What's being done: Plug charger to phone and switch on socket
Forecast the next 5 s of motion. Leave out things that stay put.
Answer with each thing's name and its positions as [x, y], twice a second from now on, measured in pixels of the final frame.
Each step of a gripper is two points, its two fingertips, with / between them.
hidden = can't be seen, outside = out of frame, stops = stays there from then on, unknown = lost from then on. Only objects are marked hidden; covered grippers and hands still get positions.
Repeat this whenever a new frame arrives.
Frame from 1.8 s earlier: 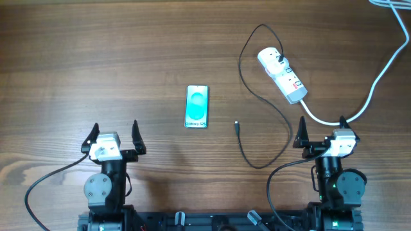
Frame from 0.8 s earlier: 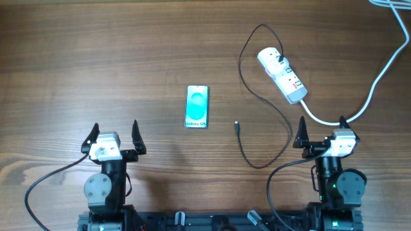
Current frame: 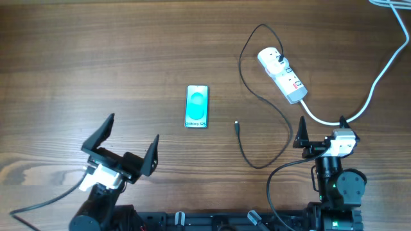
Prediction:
robot's left gripper: [113, 113]/[155, 132] [143, 58]/[173, 57] [178, 92]/[209, 91] [181, 100]/[210, 98] [181, 111]/[209, 110] [185, 110]/[213, 111] [186, 112]/[212, 112] [183, 112]/[209, 112] [179, 111]/[207, 110] [183, 111]/[205, 110] [184, 113]/[204, 112]

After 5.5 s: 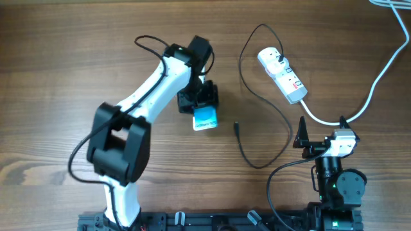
blue Galaxy smartphone: [202, 107] [211, 140] [211, 140] [211, 140] [211, 140] [209, 136] [196, 115] [186, 99] stops
robot's left gripper: [194, 112]/[215, 109] [203, 93]/[214, 76] [182, 100]/[213, 96] [203, 118]/[226, 140] [215, 119]/[219, 147] [212, 127]/[215, 152] [185, 103]/[200, 114] [174, 97]/[196, 97] [169, 91]/[198, 94] [171, 95]/[199, 101] [174, 98]/[196, 103]
robot's right gripper: [303, 117]/[339, 117] [303, 117]/[339, 117] [312, 112]/[306, 123] [313, 113]/[302, 131] [308, 116]/[298, 137] [308, 111]/[301, 131] [308, 111]/[301, 131] [305, 112]/[299, 132] [304, 114]/[298, 134] stops

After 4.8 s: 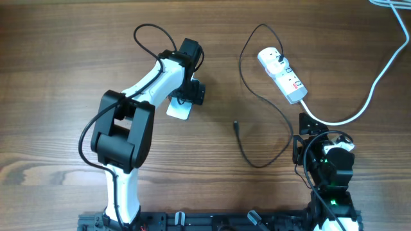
blue Galaxy smartphone: [184, 99] [185, 99] [186, 98] [198, 86] [211, 67] [203, 57] hidden hidden hidden hidden hidden
robot's left gripper: [170, 96]/[197, 102] [174, 98]/[197, 103] [178, 99]/[194, 102] [189, 93]/[207, 92] [210, 74]/[216, 55] [202, 66]/[204, 44] [202, 66]/[204, 44] [202, 66]/[204, 44] [202, 66]/[204, 44] [201, 70]/[203, 36] [201, 61]/[203, 42]
robot's right gripper: [302, 114]/[296, 135] [302, 114]/[296, 135] [302, 114]/[296, 135] [297, 115]/[292, 135] [276, 122]/[284, 134] [283, 117]/[297, 132] [233, 90]/[266, 90] [187, 60]/[215, 56] [199, 61]/[208, 60] [205, 55]/[206, 55] [197, 61]/[198, 60]

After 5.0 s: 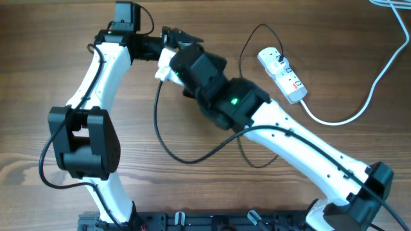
blue Galaxy smartphone: hidden hidden hidden [199, 54] [192, 45] [190, 47] [184, 45] [176, 43] [170, 39] [169, 35] [168, 30]
black charger cable: [263, 99] [263, 99] [263, 99] [263, 99] [263, 99] [263, 99] [263, 99] [263, 99] [262, 99] [259, 96] [257, 94]
robot's left gripper: [201, 61]/[203, 42] [202, 59]/[203, 44] [202, 55]/[202, 47] [203, 52]/[203, 51] [191, 44]/[191, 43] [191, 45]/[191, 44] [172, 41]/[172, 40] [172, 40]/[172, 39] [172, 40]/[172, 39] [172, 40]/[172, 39] [170, 29]/[170, 29]
robot's right gripper: [197, 61]/[198, 60] [205, 63]/[205, 62] [203, 60]/[203, 59] [191, 64]/[202, 29] [254, 79]/[294, 70] [235, 122]/[260, 123] [236, 124]/[254, 124] [230, 133]/[245, 132] [232, 134]/[241, 134] [236, 134]/[239, 134] [235, 126]/[235, 126]

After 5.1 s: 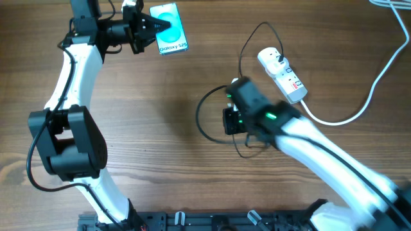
blue Galaxy smartphone: [168, 29] [185, 31] [205, 39] [205, 40] [196, 38] stops
black charger cable: [256, 94] [247, 94] [245, 90] [244, 89] [241, 86] [241, 82] stops
robot's left gripper: [170, 27]/[170, 26] [204, 28]/[204, 27] [208, 37]/[208, 37] [203, 37]/[204, 37] [198, 37]/[198, 37] stops
robot's right gripper: [229, 117]/[230, 117] [217, 123]/[218, 123] [218, 109]/[218, 109] [211, 108]/[212, 108] [202, 100]/[202, 100] [205, 92]/[205, 91] stops

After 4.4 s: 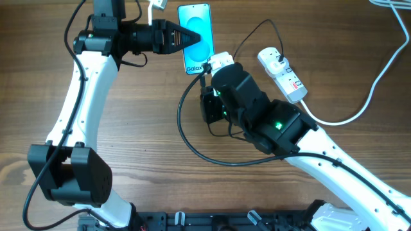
blue Galaxy smartphone: [196, 39] [194, 38] [192, 37] [191, 36] [198, 41] [205, 69] [208, 88] [210, 92] [211, 96] stops
black charger cable: [241, 81] [240, 80] [240, 80] [240, 80] [240, 82] [239, 90] [239, 96] [240, 97] stops
robot's left gripper: [199, 38]/[199, 38] [199, 38]/[199, 38] [197, 38]/[197, 38] [194, 36]/[194, 36] [196, 39]/[196, 39] [203, 67]/[203, 67] [206, 95]/[207, 95] [196, 97]/[208, 95] [134, 43]/[164, 39] stops
robot's right gripper: [204, 90]/[204, 90] [203, 89]/[204, 89] [202, 87]/[202, 87] [199, 84]/[200, 84] [198, 77]/[202, 75] [233, 65]/[269, 64] [244, 73]/[280, 75] [252, 71]/[289, 75] [309, 52]/[338, 67] [290, 70]/[316, 83] [292, 69]/[317, 83]

